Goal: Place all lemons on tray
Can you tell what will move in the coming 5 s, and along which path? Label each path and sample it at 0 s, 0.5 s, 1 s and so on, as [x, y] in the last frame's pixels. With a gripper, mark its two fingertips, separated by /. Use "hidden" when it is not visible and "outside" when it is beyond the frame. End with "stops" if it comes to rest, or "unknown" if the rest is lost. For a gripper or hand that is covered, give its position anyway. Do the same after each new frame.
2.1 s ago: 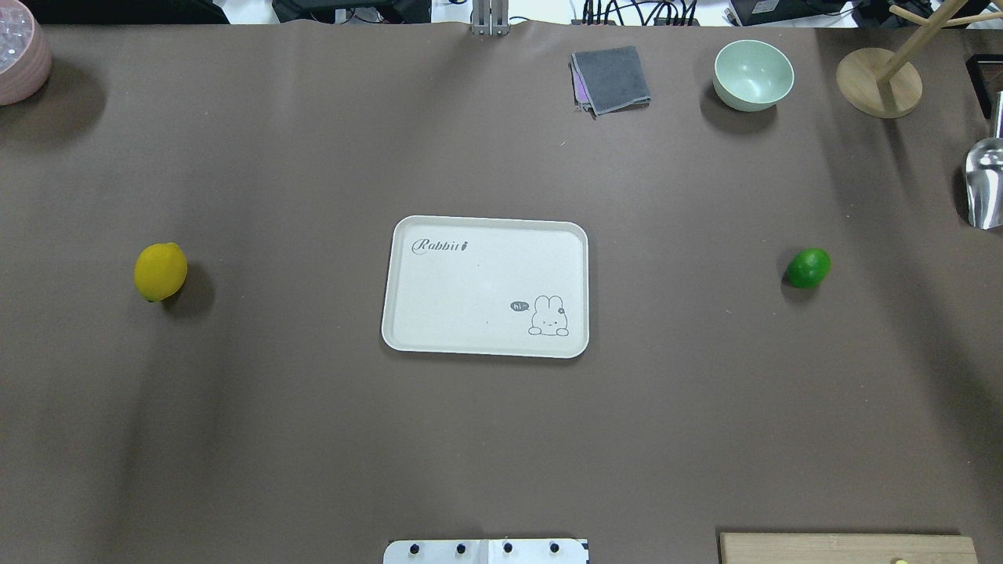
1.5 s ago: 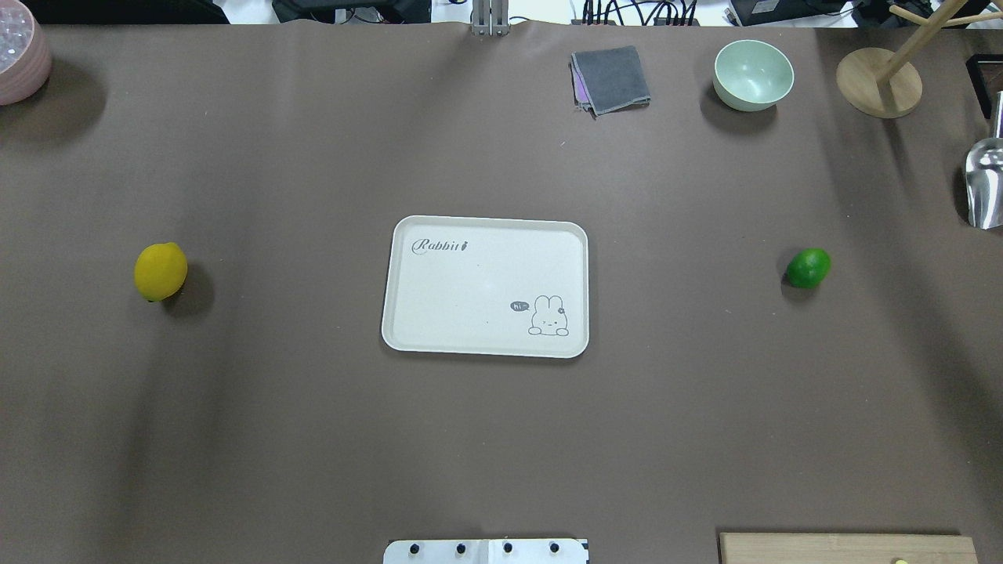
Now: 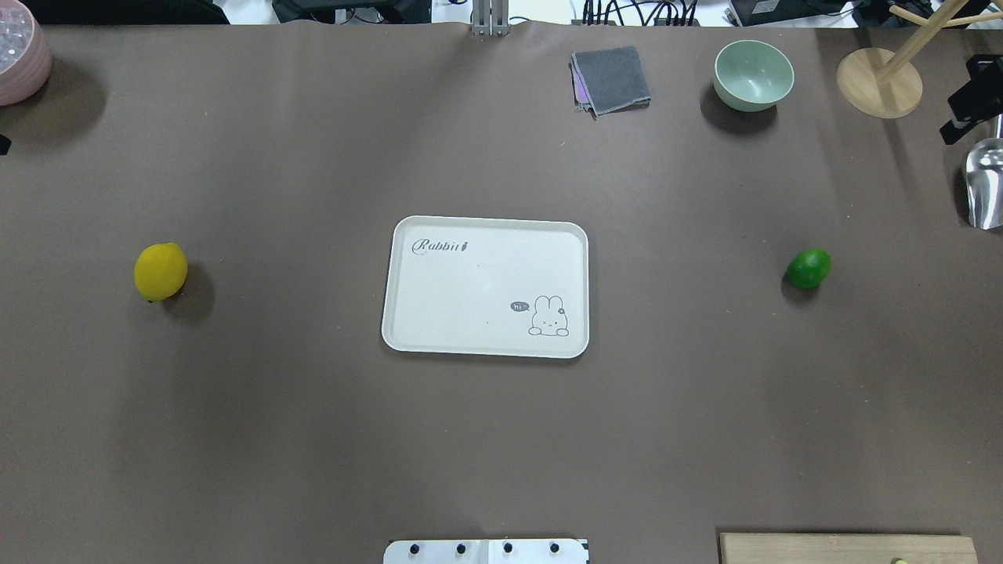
robot's left gripper: outside/[1, 149] [11, 170]/[74, 170] [59, 200]/[119, 208] [87, 216]/[142, 224] [114, 228]/[169, 234] [113, 244]/[167, 248] [118, 250]/[172, 254] [128, 258]/[182, 261] [137, 267]/[190, 270] stops
robot's right gripper: [950, 138]/outside [902, 159]/[976, 152] [880, 183]/[955, 177] [869, 199]/[942, 193] [842, 204]/[910, 199] [834, 205]/[899, 200] [803, 213]/[864, 212] [806, 242]/[869, 241] [802, 264]/[863, 262] [794, 276]/[850, 273] [794, 277]/[837, 275]

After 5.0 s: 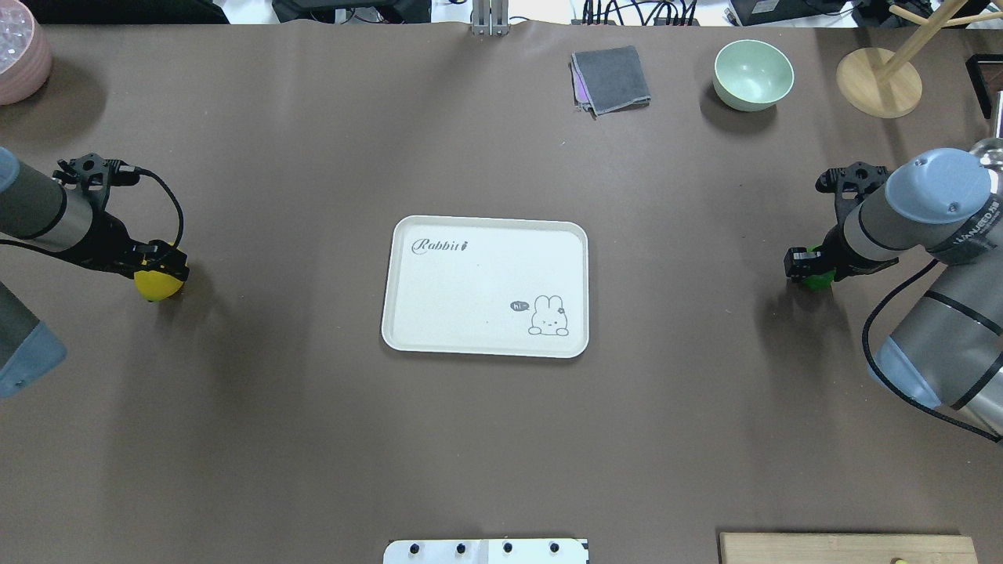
yellow lemon: [160, 271] [151, 277] [167, 250] [201, 205] [267, 232] [334, 260] [401, 289] [416, 290] stops
green lime: [815, 268] [813, 266] [806, 249] [796, 220] [715, 230] [632, 242] [548, 253] [542, 254] [542, 263] [547, 278] [549, 280]
robot's left gripper: [134, 272]/[185, 274] [133, 280]/[171, 281] [127, 271]/[166, 271] [176, 213]/[223, 210] [271, 230]/[318, 226] [334, 269]/[381, 263] [379, 295]/[425, 287] [398, 297]/[439, 290] stops
robot's right gripper: [794, 277]/[839, 275] [794, 276]/[829, 275] [796, 265]/[832, 265] [771, 230]/[815, 232] [671, 233]/[714, 235] [574, 252]/[614, 254] [529, 262]/[566, 265] [528, 265]/[564, 267] [529, 273]/[564, 275] [533, 287]/[567, 288] [533, 290]/[575, 290]

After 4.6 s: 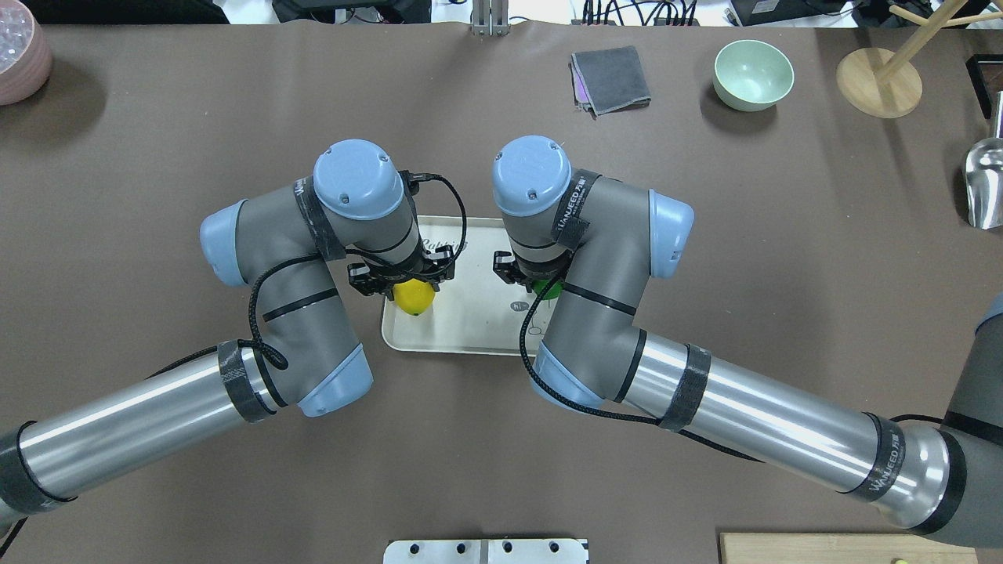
robot's left gripper: [394, 293]/[434, 286] [394, 292]/[435, 285] [381, 281]/[438, 273] [308, 247]/[370, 240] [134, 194]/[199, 195] outside/[52, 187] outside outside outside outside outside
robot's right gripper: [534, 288]/[568, 289] [531, 290]/[577, 290] [523, 277]/[581, 277] [554, 249]/[619, 250] [715, 215]/[785, 208] [893, 206]/[965, 193] outside outside outside outside outside

